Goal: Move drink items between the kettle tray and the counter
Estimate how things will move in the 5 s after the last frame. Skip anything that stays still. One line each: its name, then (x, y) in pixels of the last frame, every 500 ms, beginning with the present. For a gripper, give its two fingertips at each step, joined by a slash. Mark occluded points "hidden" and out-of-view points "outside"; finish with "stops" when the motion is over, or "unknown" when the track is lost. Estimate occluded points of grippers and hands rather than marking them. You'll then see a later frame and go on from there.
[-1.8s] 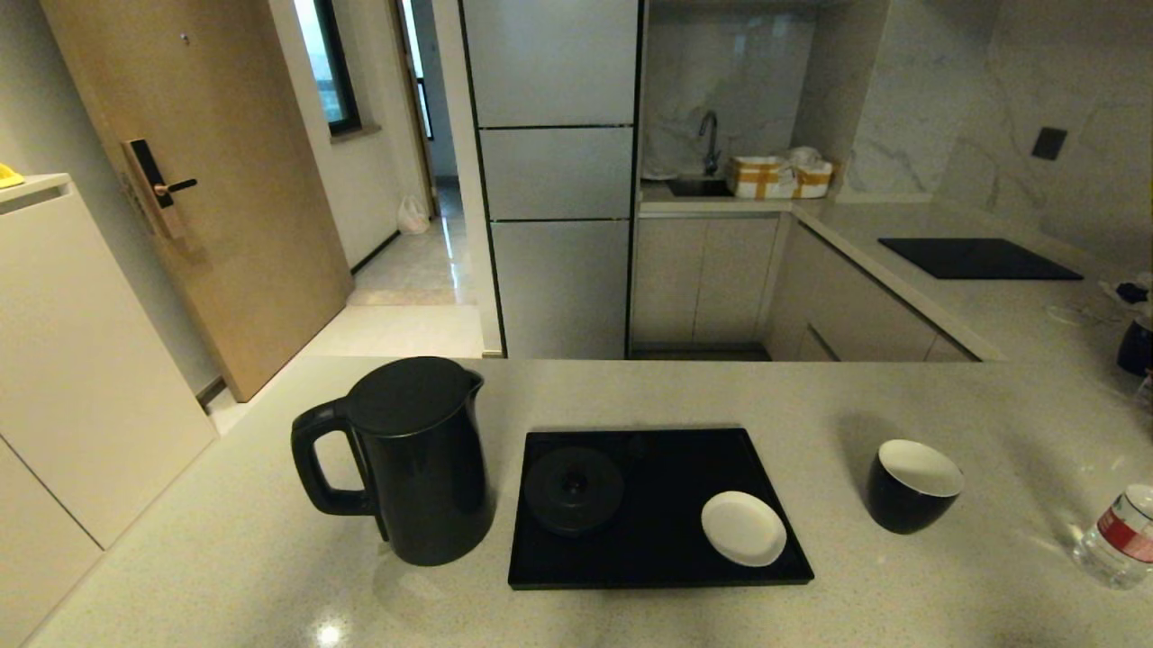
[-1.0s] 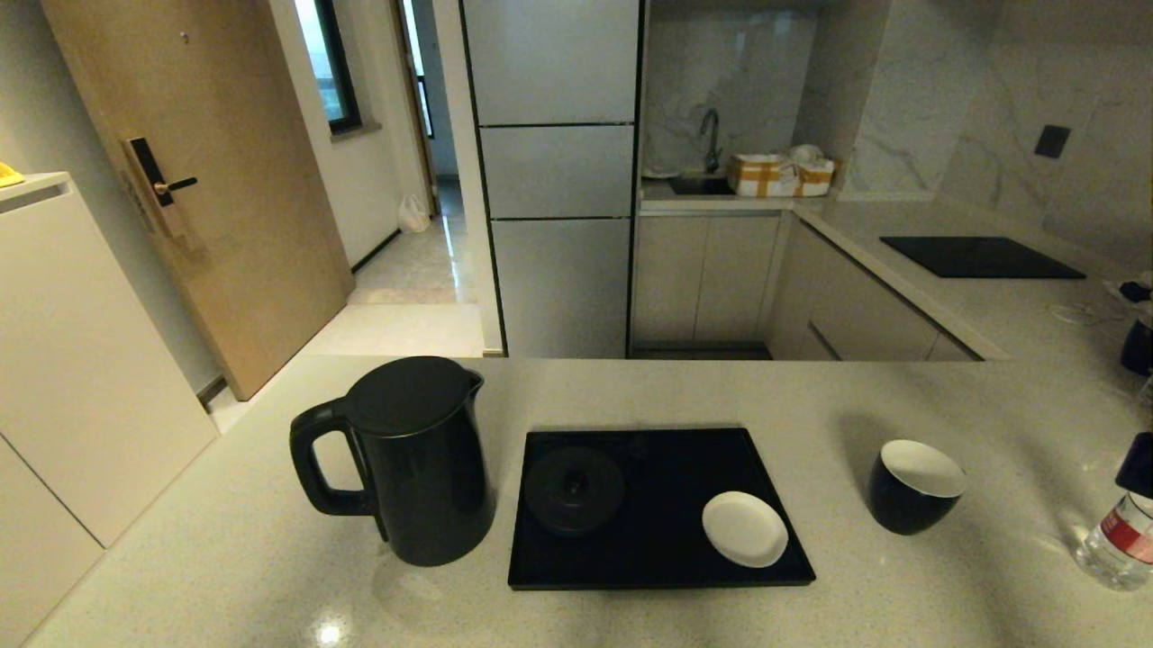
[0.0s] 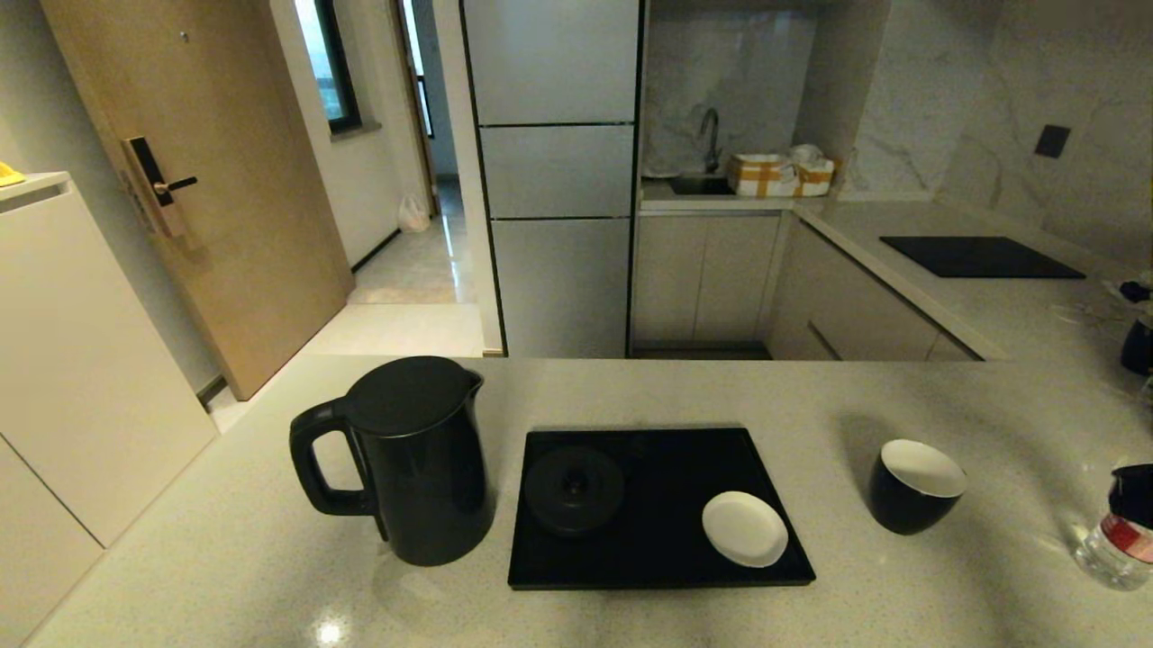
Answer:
water bottle with red cap: (1133, 526) (1135, 522) (1137, 519) (1143, 488) (1020, 386) (856, 374) (760, 397) (733, 409) (729, 418) stops
robot's right gripper: (1126, 479)/outside (1124, 474)/outside (1130, 476)/outside (1141, 445)/outside (991, 292)/(1054, 306) (820, 333)/(869, 341) (740, 367)/(778, 374) (720, 377)/(756, 382) (703, 387)/(757, 391) (707, 387)/(777, 390) (761, 377)/(844, 384)

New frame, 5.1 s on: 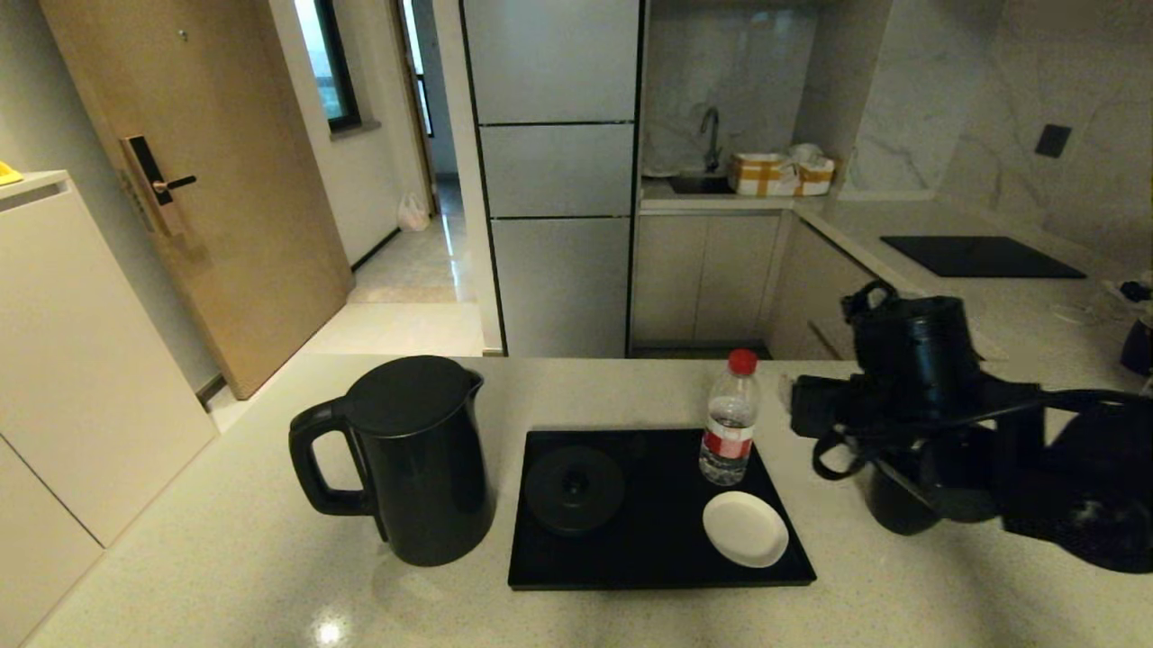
black cup with white interior: (915, 486) (915, 486) (915, 486) (915, 486) (915, 486) (915, 486) (915, 486) (915, 486) (912, 483) (912, 482) (885, 472)
robot's right gripper: (783, 378)/(860, 385) (1015, 550)/(1019, 551) (979, 572)/(982, 573) (873, 543)/(934, 564) (878, 503)/(963, 532) (855, 486)/(944, 510) (860, 471)/(950, 496) (865, 462)/(954, 488) (857, 457)/(944, 481) (861, 459)/(937, 481) (841, 456)/(919, 472)

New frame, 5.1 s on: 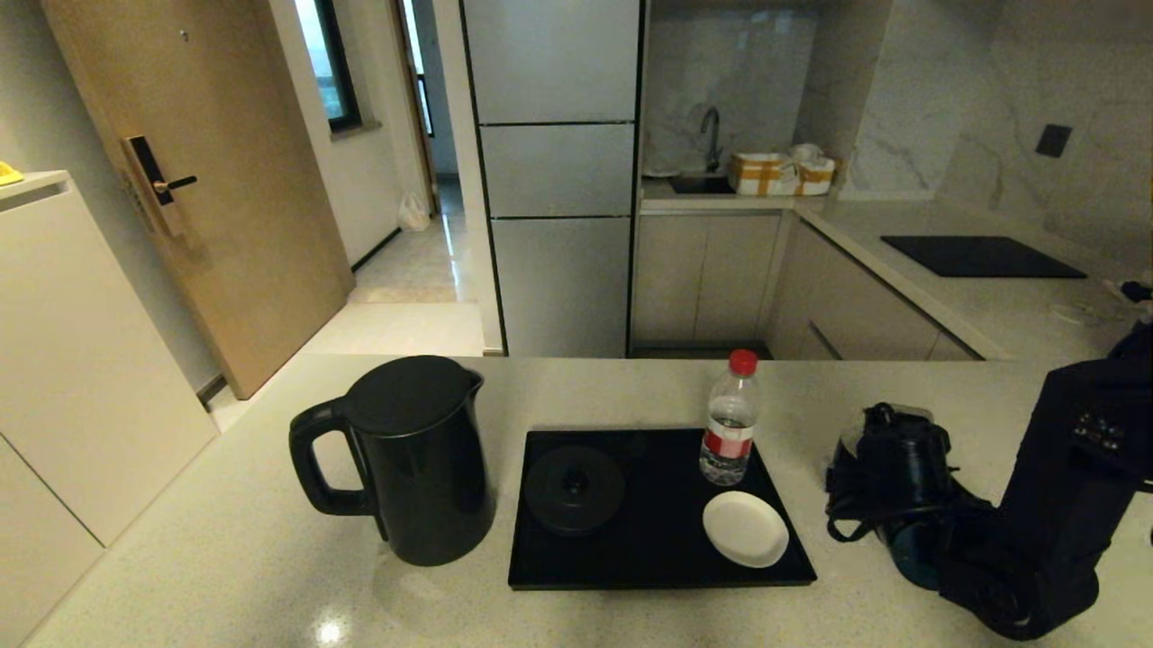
black cup with white interior: (879, 470) (827, 478) (788, 483) (769, 486) (759, 490) (758, 496) (760, 502) (764, 506) stops
robot's right gripper: (831, 457)/(910, 471) (781, 471)/(861, 477) (743, 480)/(818, 482) (717, 484)/(788, 484) (711, 489)/(785, 488) (709, 488)/(789, 487) (712, 493)/(795, 492) (724, 505)/(811, 502) (723, 503)/(809, 500) (717, 513)/(804, 509) (718, 519)/(807, 515)

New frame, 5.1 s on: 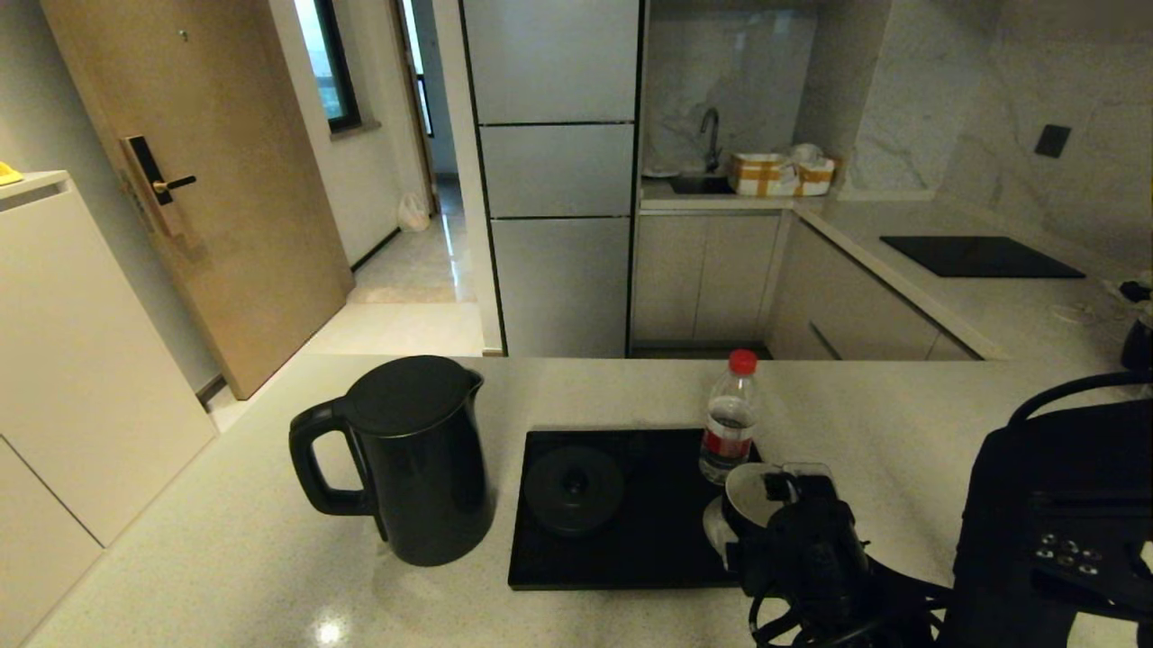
robot's left gripper: outside outside outside outside outside outside outside outside outside (116, 627)/(122, 627) (265, 558)/(318, 562)
robot's right gripper: (721, 521)/(809, 518) (739, 532)/(832, 528) (812, 525)/(895, 524) (1103, 460)/(1108, 461) outside outside outside outside stops

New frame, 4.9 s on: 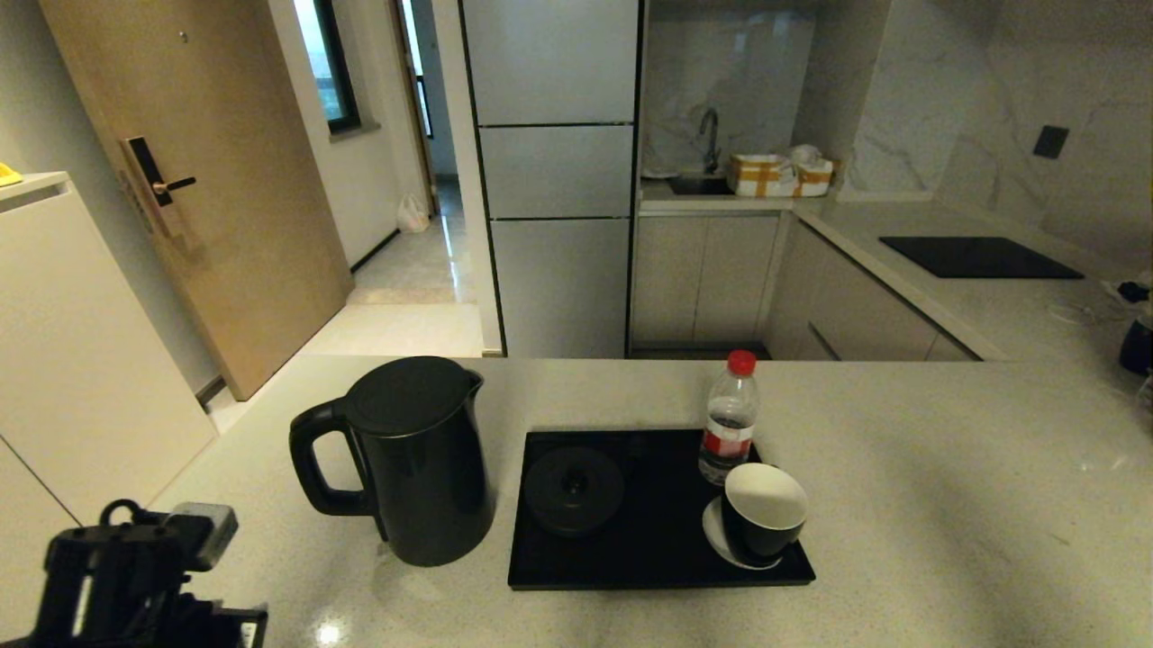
black electric kettle: (407, 459) (407, 459) (407, 459) (407, 459) (405, 458) (404, 451) (416, 446) (423, 437) (424, 436) (425, 430) (458, 401)
robot's left gripper: (232, 590)/(273, 594) (277, 490)/(351, 495) (248, 477)/(340, 480) (248, 469)/(343, 470) (256, 478)/(348, 479) (265, 442)/(351, 444) (290, 417)/(355, 423) (327, 419)/(348, 421) (330, 422)/(351, 425) (322, 394)/(342, 395) (366, 338)/(387, 339)

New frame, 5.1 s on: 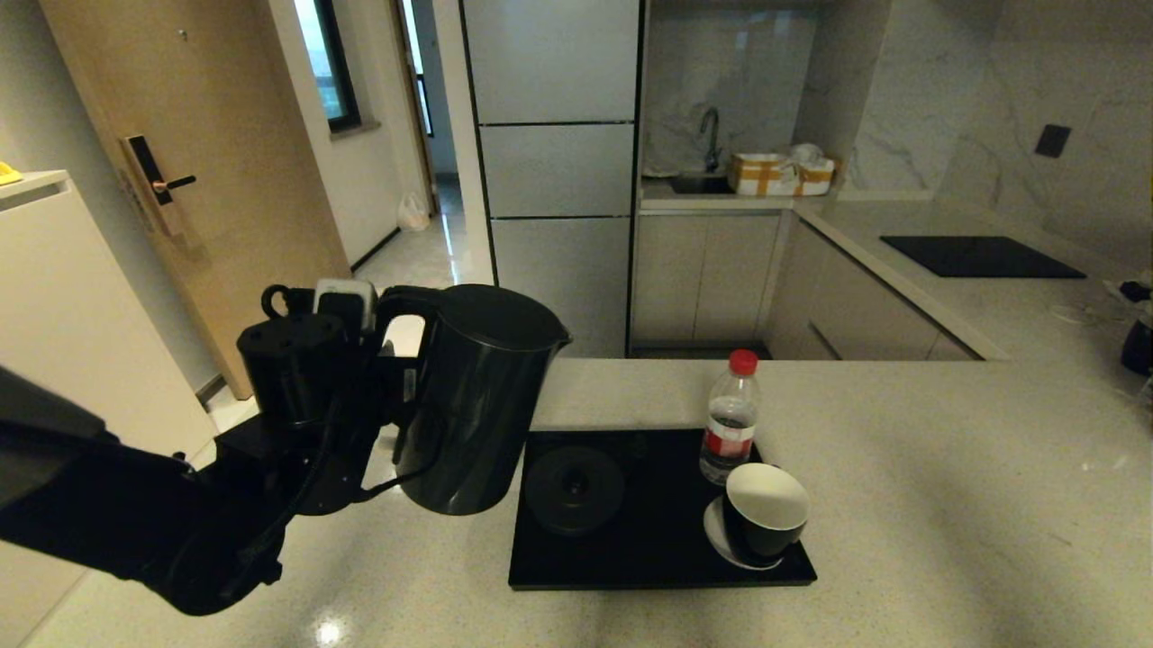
black electric kettle: (467, 394) (529, 401) (571, 425) (586, 426) (576, 428) (565, 425) stops
robot's left gripper: (371, 333)/(391, 333) (425, 328)/(446, 329) (481, 350)/(499, 353) (493, 368)/(510, 371) (481, 378)/(498, 381) (473, 401)/(490, 404) (471, 411)/(487, 414) (470, 412)/(487, 415) (472, 413)/(489, 417) (453, 411)/(503, 423) (438, 409)/(509, 424)

